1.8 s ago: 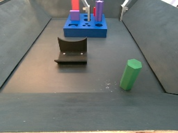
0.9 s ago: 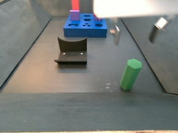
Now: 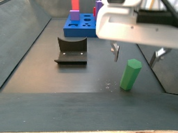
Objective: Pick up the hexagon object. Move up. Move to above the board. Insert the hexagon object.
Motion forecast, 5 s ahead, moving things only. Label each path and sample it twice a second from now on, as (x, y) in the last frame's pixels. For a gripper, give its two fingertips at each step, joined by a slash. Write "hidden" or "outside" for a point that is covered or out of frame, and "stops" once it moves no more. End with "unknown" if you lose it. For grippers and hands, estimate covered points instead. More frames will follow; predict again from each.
green hexagonal peg: (131, 74) (131, 74) (132, 75) (133, 75) (134, 73) (136, 70) (139, 63) (144, 51) (151, 36) (158, 21) hidden
gripper: (118, 61)/(148, 67) (117, 67)/(146, 72) (118, 70)/(146, 75) (126, 71)/(139, 73) (128, 70)/(141, 72) (130, 66)/(143, 68) (133, 58)/(148, 61) (136, 47)/(151, 50) (142, 32)/(158, 35) (152, 9)/(171, 12) outside

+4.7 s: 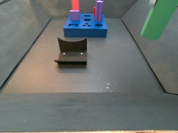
green hexagonal peg: (160, 14) hidden hidden hidden hidden hidden hidden hidden (100, 1) (98, 7) (98, 14)
gripper: outside/(176, 3) outside outside outside outside outside outside outside outside (94, 4)/(101, 4) (95, 12)/(102, 13)

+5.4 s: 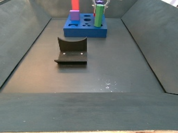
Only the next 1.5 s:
green hexagonal peg: (99, 16) (99, 17) (100, 19) (100, 20)
gripper: (95, 12)/(103, 13) (96, 12)/(103, 13) (97, 15)/(104, 16) (97, 19)/(104, 20)

